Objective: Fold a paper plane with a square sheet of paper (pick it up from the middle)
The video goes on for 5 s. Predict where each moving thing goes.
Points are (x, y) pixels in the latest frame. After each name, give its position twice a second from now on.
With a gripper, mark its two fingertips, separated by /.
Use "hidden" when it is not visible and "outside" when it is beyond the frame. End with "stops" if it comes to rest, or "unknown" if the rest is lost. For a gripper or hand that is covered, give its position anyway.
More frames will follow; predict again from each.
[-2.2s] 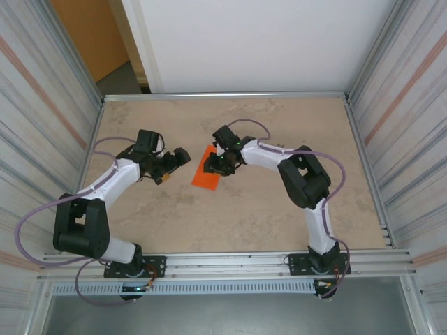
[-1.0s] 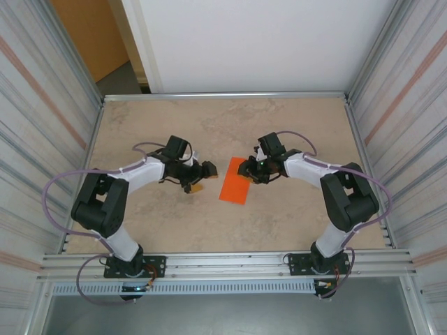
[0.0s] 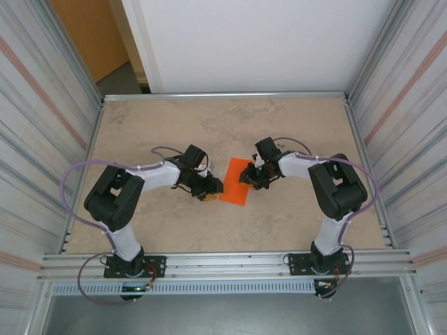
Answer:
robot's left gripper: (217, 197)/(223, 194) (217, 199)/(224, 197) (223, 194)/(229, 192) (230, 187)/(235, 185) (226, 186)/(232, 183) (229, 185)/(233, 183) (229, 182)/(231, 181) (228, 182)/(228, 182) (225, 184)/(225, 183) stops
robot's right gripper: (240, 183)/(245, 185) (240, 183)/(245, 185) (240, 183)/(245, 185) (240, 183)/(244, 185) (239, 182)/(244, 185) (238, 181)/(244, 184) (239, 181)/(245, 184) (236, 172)/(247, 173) (227, 197)/(237, 187) (226, 204)/(234, 192) (228, 199)/(232, 192)

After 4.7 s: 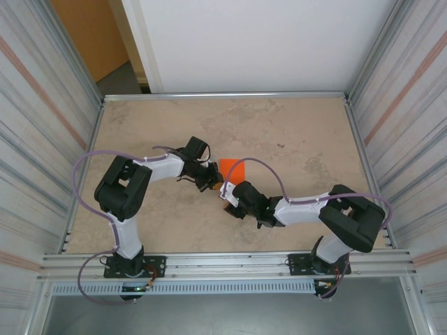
robot's left gripper: (224, 185)/(224, 185) (225, 186)/(225, 186) (216, 175)/(221, 170) (231, 172)/(235, 170) (232, 177)/(235, 175) stops
robot's right gripper: (227, 203)/(233, 193) (228, 196)/(231, 192) (232, 195)/(232, 195) (232, 199)/(232, 199) (236, 197)/(236, 197) (239, 194)/(239, 194) stops

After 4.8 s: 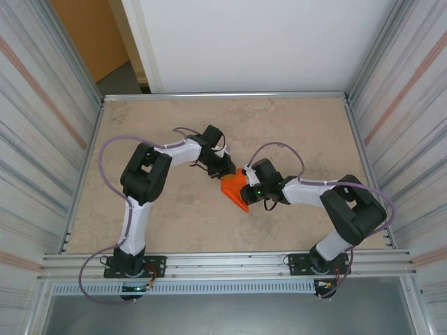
robot's left gripper: (233, 178)/(235, 177) (233, 178)/(235, 177) (229, 174)/(231, 173) (232, 192)/(234, 191) (233, 191)/(234, 190) (232, 192)/(233, 191) (230, 193)/(232, 193) stops
robot's right gripper: (242, 194)/(242, 194) (241, 195)/(241, 195) (240, 194)/(240, 194) (240, 194)/(240, 194) (239, 194)/(239, 194) (239, 194)/(239, 194) (237, 194)/(239, 194) (237, 194)/(239, 194) (237, 194)/(238, 194) (237, 193)/(240, 193) (243, 185)/(248, 185)

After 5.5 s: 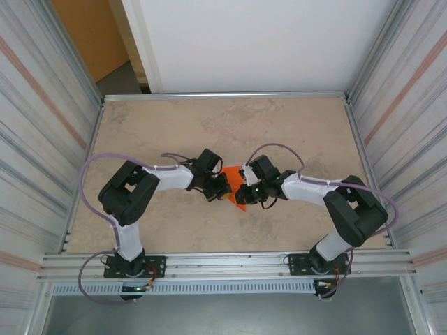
robot's left gripper: (231, 195)/(231, 195) (231, 195)/(231, 195) (230, 195)/(230, 194) (230, 195)/(230, 195) (230, 195)/(230, 195) (230, 194)/(230, 194) (229, 195)/(230, 195) (236, 198)/(236, 198) (234, 199)/(234, 198) (221, 188)/(221, 188) (209, 180)/(215, 177)
robot's right gripper: (236, 200)/(236, 200) (234, 201)/(234, 201) (235, 202)/(235, 202) (237, 205)/(237, 205) (247, 213)/(247, 213) (238, 202)/(238, 202) (240, 204)/(240, 204) (240, 204)/(240, 204) (240, 204)/(240, 204) (240, 204)/(240, 204) (236, 189)/(240, 189)

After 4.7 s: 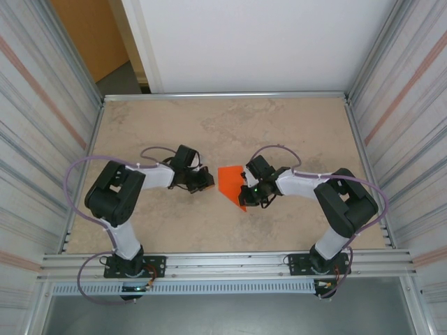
orange paper sheet: (233, 184) (232, 184) (232, 184) (232, 183) (231, 183) (231, 183) (232, 182) (232, 182) (230, 182) (225, 180) (220, 179)
robot's left gripper: (214, 185)/(214, 184) (209, 187)/(217, 181) (216, 191)/(225, 184) (219, 194)/(226, 188) (220, 194)/(225, 190) (223, 191)/(228, 187) (225, 185)/(228, 181) (226, 186)/(229, 183) (226, 185)/(226, 185) (221, 179)/(221, 179) (218, 181)/(218, 181)
robot's right gripper: (240, 203)/(240, 203) (236, 185)/(243, 186) (236, 193)/(240, 193) (238, 195)/(241, 196) (238, 195)/(241, 196) (238, 195)/(240, 195) (238, 195)/(240, 195) (238, 195)/(240, 195) (236, 193)/(243, 194) (233, 180)/(244, 177) (225, 196)/(232, 191)

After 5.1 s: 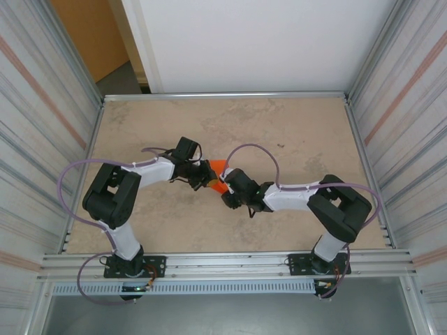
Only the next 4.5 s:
robot's left gripper: (218, 181)/(218, 181) (218, 181)/(218, 181) (218, 182)/(218, 182) (216, 183)/(218, 180) (205, 177)/(210, 170) (207, 182)/(211, 176) (212, 183)/(216, 179) (214, 185)/(218, 180) (214, 189)/(219, 184) (215, 190)/(222, 184)

